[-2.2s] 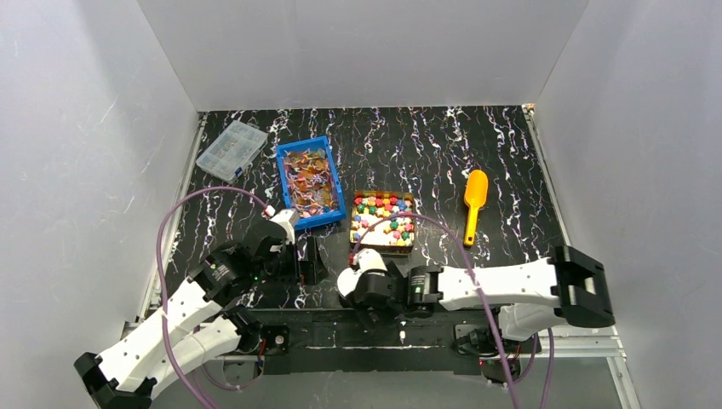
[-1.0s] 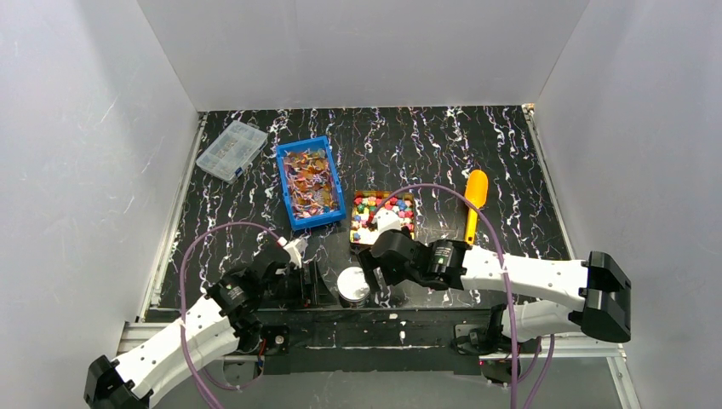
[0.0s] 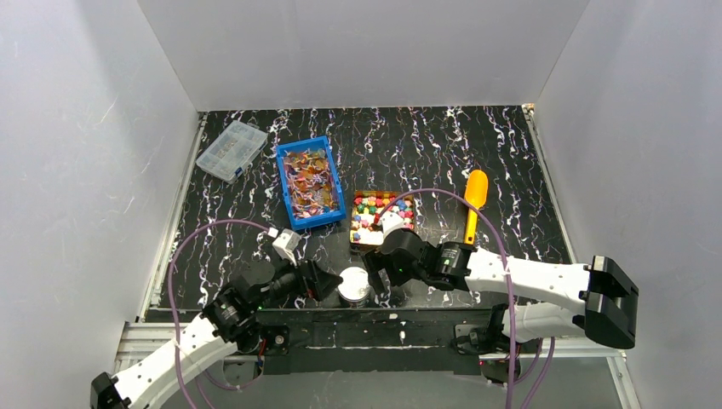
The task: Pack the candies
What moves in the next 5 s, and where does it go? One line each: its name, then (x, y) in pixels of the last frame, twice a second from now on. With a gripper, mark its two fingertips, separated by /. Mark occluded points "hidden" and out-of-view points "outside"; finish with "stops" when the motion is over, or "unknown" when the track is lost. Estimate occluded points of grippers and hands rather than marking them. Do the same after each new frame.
round jar with white lid: (353, 287) (353, 287) (354, 287) (361, 287) (372, 288) (385, 282) (388, 280) stops
robot's left gripper: (323, 267)/(343, 278) (326, 269)/(347, 288) (337, 281)/(355, 307) (345, 279)/(362, 306) (367, 278)/(379, 303) (390, 270)/(398, 296) (389, 270)/(397, 296) (380, 269)/(391, 299) (383, 267)/(395, 295) stops
robot's right gripper: (369, 279)/(397, 263) (376, 279)/(403, 263) (380, 273)/(407, 259) (380, 273)/(405, 259) (384, 272)/(410, 258) (393, 268)/(421, 255) (394, 274)/(422, 263) (396, 271)/(425, 264) (396, 272)/(425, 265) (395, 272)/(424, 265) (391, 261)/(405, 256)

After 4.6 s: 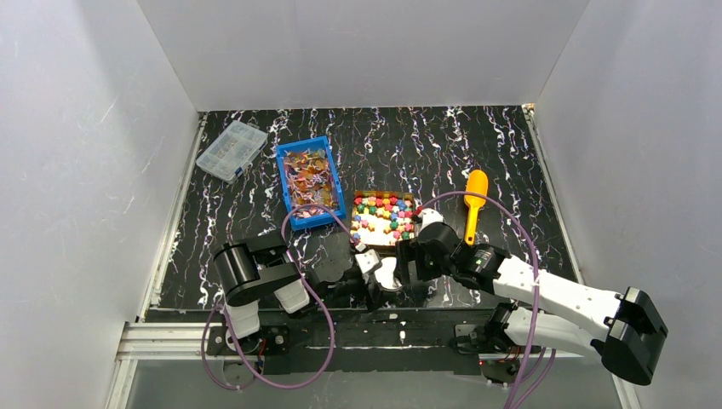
robot's right gripper: (395, 272)/(424, 265) (391, 261)/(405, 256) (392, 260)/(399, 258) (398, 262)/(401, 261) (402, 276)/(404, 276) (391, 286)/(397, 284) (389, 256)/(400, 252) (385, 251)/(393, 247) (384, 254)/(390, 252) (390, 259)/(394, 257) (397, 268)/(401, 267)

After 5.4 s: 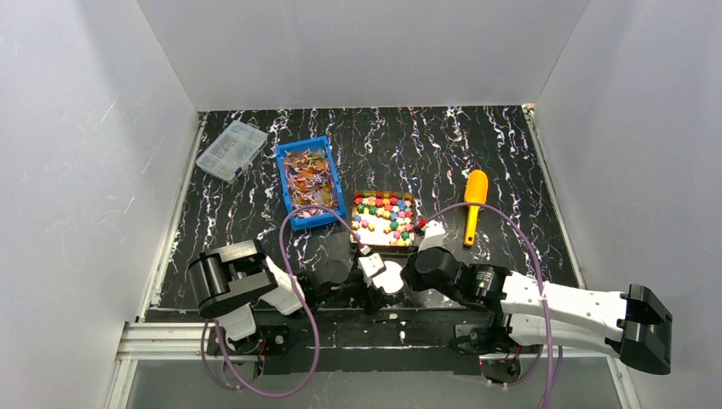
round jar with white lid: (388, 281) (386, 277) (382, 271) (382, 269) (382, 268) (383, 267) (384, 267) (387, 268) (388, 269) (389, 272) (392, 274)
robot's right gripper: (400, 274)/(404, 273) (390, 308)/(393, 306) (386, 292)/(388, 291) (393, 260)/(393, 260) (386, 260)/(386, 260) (384, 262)/(384, 262) (394, 257)/(400, 255) (394, 248)/(400, 247) (391, 247)/(395, 246) (397, 253)/(399, 252) (406, 267)/(407, 266)

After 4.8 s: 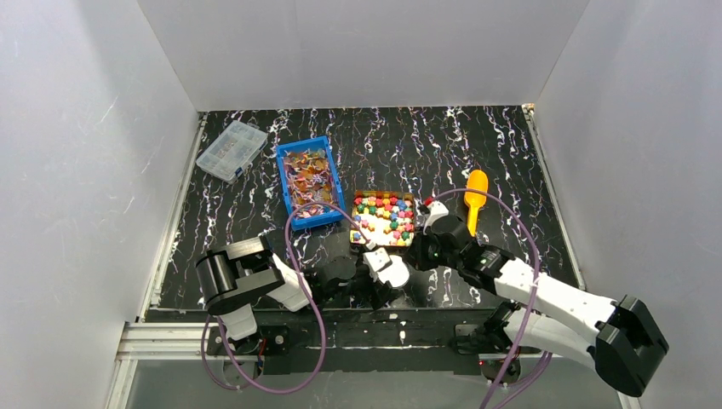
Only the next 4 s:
robot's left gripper: (385, 266)/(397, 290) (383, 264)/(396, 286) (380, 261)/(394, 283) (371, 262)/(389, 287) (357, 273)/(374, 299) (346, 261)/(369, 284) (322, 228)/(352, 245) (275, 199)/(309, 204) (263, 211)/(297, 214)
robot's right gripper: (402, 258)/(404, 258) (400, 285)/(401, 284) (399, 287)/(405, 286) (395, 278)/(412, 273) (390, 278)/(418, 268) (389, 263)/(420, 252) (401, 226)/(434, 219) (432, 200)/(465, 201) (450, 205)/(482, 208)

